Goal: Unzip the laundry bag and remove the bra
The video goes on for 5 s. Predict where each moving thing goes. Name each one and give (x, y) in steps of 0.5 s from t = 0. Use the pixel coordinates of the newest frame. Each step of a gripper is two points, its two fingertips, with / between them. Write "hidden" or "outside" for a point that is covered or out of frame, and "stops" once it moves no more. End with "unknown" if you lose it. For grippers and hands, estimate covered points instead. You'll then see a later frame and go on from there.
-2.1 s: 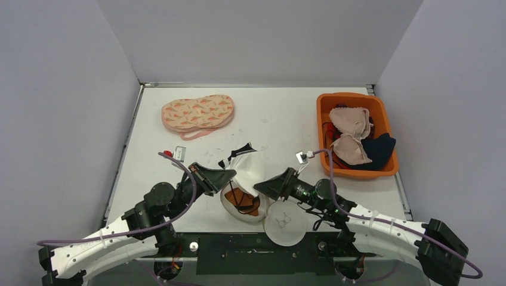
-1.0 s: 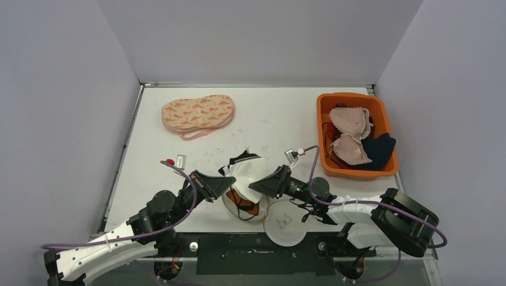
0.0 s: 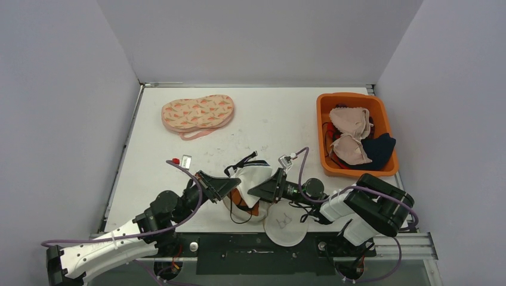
white bra with black straps: (252, 179) (252, 179) (252, 175) (254, 174) (258, 172) (258, 161) (261, 154) (263, 150) (269, 146) (298, 126) (337, 96)
orange bra with black straps: (244, 202) (244, 202) (248, 204) (255, 203) (257, 203) (260, 199) (259, 194) stops
round white mesh laundry bag: (264, 213) (264, 213) (268, 215) (274, 215) (276, 216) (277, 215) stops
robot's left gripper: (239, 178)/(240, 178) (239, 180)/(239, 180) (228, 185)/(237, 182) (228, 196)/(242, 194) (238, 200)/(248, 200) (235, 197)/(250, 196) (229, 196)/(243, 194) (227, 192)/(240, 191) (229, 186)/(239, 189) (214, 176)/(223, 180) (217, 179)/(230, 177)
robot's right gripper: (248, 191)/(248, 193) (249, 189)/(248, 189) (253, 184)/(253, 182) (258, 182)/(258, 180) (259, 181)/(260, 179) (261, 172)/(262, 169) (264, 164)/(265, 161) (268, 159)/(269, 156) (268, 158)/(270, 155) (300, 139)/(303, 138) (333, 107)/(337, 108)

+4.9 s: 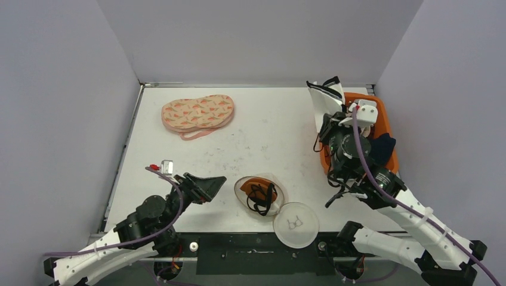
white bra with black straps: (327, 103) (367, 78) (363, 92) (359, 102) (355, 112) (353, 119) (354, 121) stops
robot's left gripper: (214, 178)/(225, 177) (225, 185)/(239, 181) (225, 188)/(238, 184) (228, 191)/(242, 186) (229, 193)/(242, 187) (228, 193)/(241, 187) (225, 190)/(239, 185) (213, 183)/(229, 179) (208, 181)/(226, 179) (218, 189)/(237, 191) (222, 194)/(241, 196)
robot's right gripper: (327, 114)/(331, 115) (364, 89)/(367, 91) (358, 101)/(360, 103) (346, 125)/(348, 127) (346, 122)/(353, 133) (348, 100)/(359, 110) (352, 114)/(359, 122) (346, 119)/(357, 131) (300, 95)/(318, 100) (265, 182)/(280, 174) (263, 196)/(282, 182)

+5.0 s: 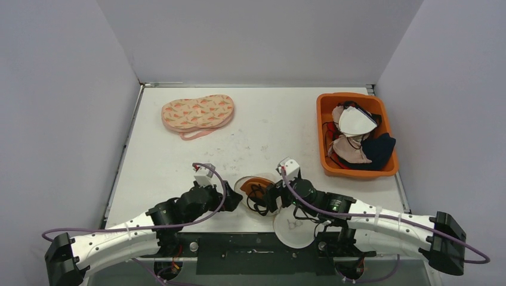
orange bra with black straps: (259, 194) (259, 194) (256, 199) (254, 204) (252, 208) (252, 203) (256, 195) (254, 204) stops
round white mesh laundry bag: (277, 211) (277, 211) (275, 214) (273, 217) (271, 220) stops
robot's left gripper: (222, 194)/(241, 196) (222, 197)/(241, 198) (222, 196)/(241, 197) (217, 189)/(236, 188) (227, 191)/(231, 191) (232, 189)/(233, 189) (219, 182)/(235, 182) (230, 170)/(245, 187) (245, 183)/(251, 209) (247, 186)/(253, 211) (251, 196)/(251, 198)
robot's right gripper: (262, 196)/(281, 182) (261, 193)/(276, 182) (262, 190)/(265, 188) (261, 199)/(264, 196) (260, 204)/(262, 201) (260, 202)/(262, 199) (268, 190)/(271, 187) (265, 198)/(267, 194) (264, 202)/(266, 199) (262, 201)/(264, 197) (258, 206)/(266, 190)

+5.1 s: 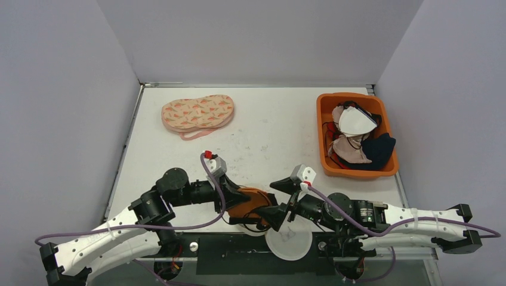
orange bra with black straps: (251, 205) (247, 185) (246, 177) (247, 176) (291, 139) (319, 100) (354, 105) (352, 109) (353, 110) (354, 116) (355, 119)
robot's left gripper: (250, 195)/(251, 196) (240, 172)/(240, 173) (239, 167)/(239, 168) (241, 167)/(241, 168) (220, 163)/(223, 168) (223, 174)/(233, 171) (225, 178)/(236, 175) (224, 184)/(235, 180) stops
robot's right gripper: (255, 209)/(269, 184) (266, 198)/(276, 177) (248, 197)/(260, 180) (245, 187)/(248, 184) (288, 146)/(291, 145) (312, 98)/(317, 98) (354, 112)/(356, 115) (348, 117)/(350, 119) (351, 119)/(353, 121) (349, 120)/(359, 132) (351, 92)/(368, 109)

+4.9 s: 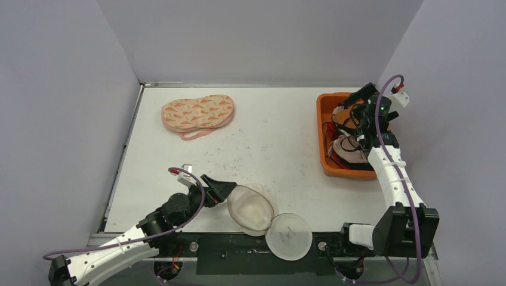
round white mesh laundry bag: (270, 222) (270, 222) (270, 222) (270, 222) (270, 222) (270, 222) (270, 222) (270, 222) (268, 220) (260, 208) (252, 204)
robot's left gripper: (224, 187)/(235, 183) (218, 188)/(231, 184) (218, 189)/(230, 184) (212, 190)/(227, 184) (201, 188)/(218, 183) (210, 191)/(232, 193) (223, 173)/(241, 187) (229, 176)/(240, 195) (235, 183)/(237, 185) (232, 172)/(233, 173) (214, 180)/(215, 179)
robot's right gripper: (352, 96)/(369, 114) (351, 103)/(356, 109) (352, 124)/(357, 130) (346, 113)/(356, 127) (312, 97)/(330, 102) (285, 169)/(304, 167) (285, 186)/(301, 183) (286, 189)/(301, 186) (286, 189)/(302, 186) (292, 183)/(309, 184) (288, 191)/(305, 195)

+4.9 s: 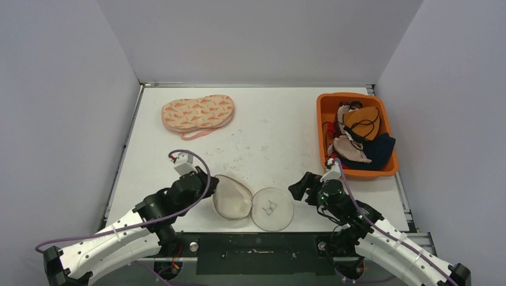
round white mesh laundry bag: (252, 204) (248, 201) (244, 201) (248, 186) (254, 161) (259, 164) (265, 168) (270, 173) (269, 172) (268, 171) (268, 168)
robot's left gripper: (216, 179)/(217, 178) (206, 186)/(207, 185) (207, 187)/(208, 186) (210, 179)/(211, 179) (212, 164)/(213, 163) (224, 165)/(225, 165) (226, 182)/(227, 182) (228, 168)/(243, 173) (261, 183)/(272, 200) (262, 183)/(270, 200) (262, 179)/(267, 187)
robot's right gripper: (289, 188)/(306, 192) (279, 204)/(295, 205) (282, 199)/(284, 199) (285, 165)/(287, 165) (294, 143)/(296, 143) (296, 150)/(299, 150) (300, 150)/(303, 149) stops

